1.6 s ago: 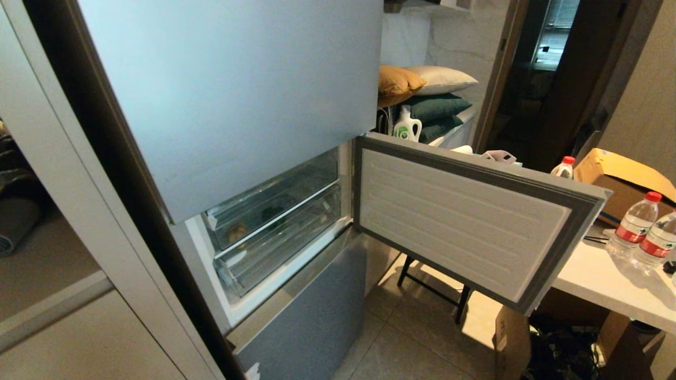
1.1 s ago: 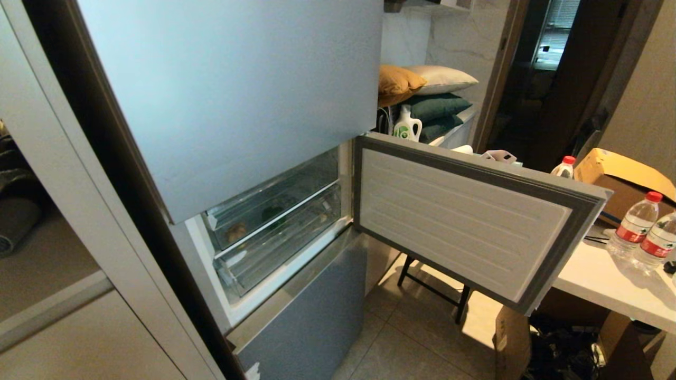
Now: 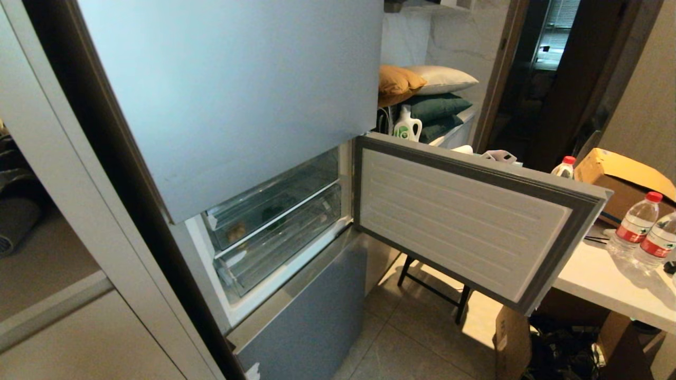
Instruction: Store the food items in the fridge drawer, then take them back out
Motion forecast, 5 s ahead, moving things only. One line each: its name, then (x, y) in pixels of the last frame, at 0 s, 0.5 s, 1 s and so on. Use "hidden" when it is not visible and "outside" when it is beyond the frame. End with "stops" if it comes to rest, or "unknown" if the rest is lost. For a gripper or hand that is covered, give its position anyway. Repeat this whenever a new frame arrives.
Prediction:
clear plastic fridge drawer: (280, 239) (280, 239) (279, 237) (277, 232) (275, 225) (272, 216) (270, 203) (266, 188) (261, 173) (261, 171) (297, 167)

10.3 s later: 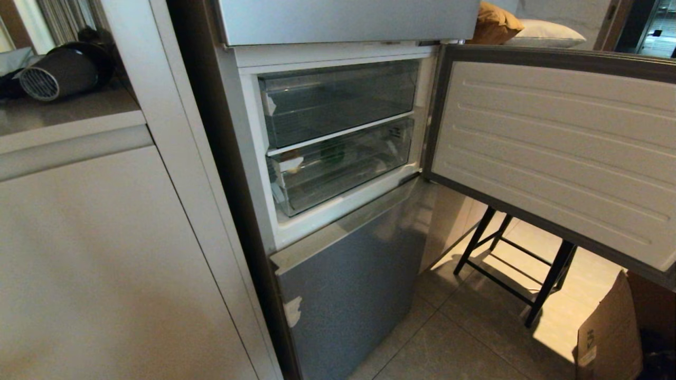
robot's right gripper: outside outside outside (545, 217) (439, 200) (404, 177) (396, 163) (389, 150) (371, 154) (362, 154) (375, 136)

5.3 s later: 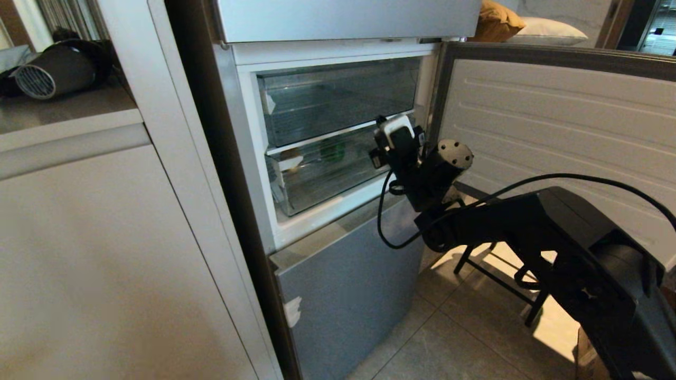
robot's right gripper: (386, 122) (399, 106) (387, 152) (383, 166) (379, 151) (380, 152) (383, 146) (386, 135) (392, 137) (441, 156) (567, 168)

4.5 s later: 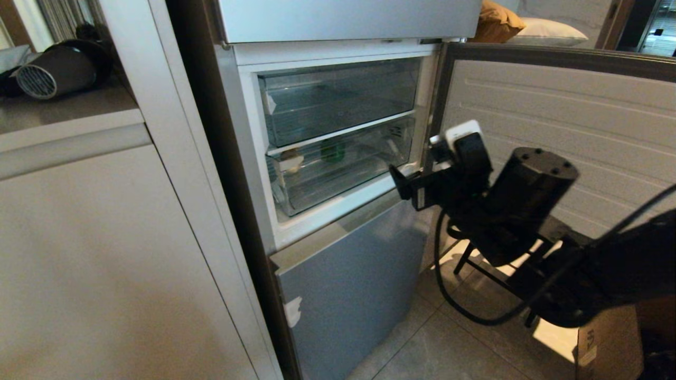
robot's right gripper: (433, 157) (562, 168) (584, 186) (567, 196) (468, 206) (429, 192) (402, 174) (390, 158) (383, 148) (380, 146) (376, 148)

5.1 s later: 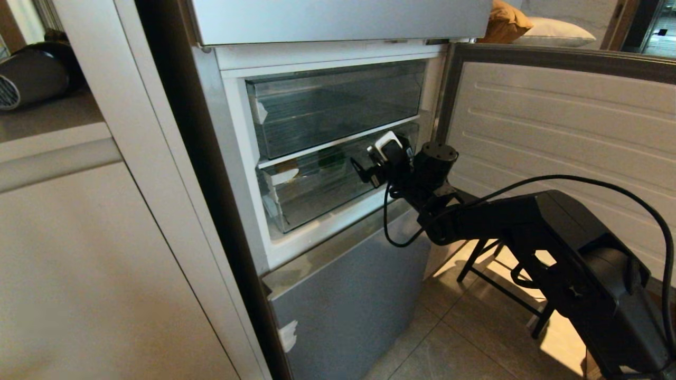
robot's right gripper: (377, 148) (378, 143) (379, 137) (375, 139) (377, 146) (389, 150) (394, 159) (395, 153) (398, 153) (398, 153) (399, 141)

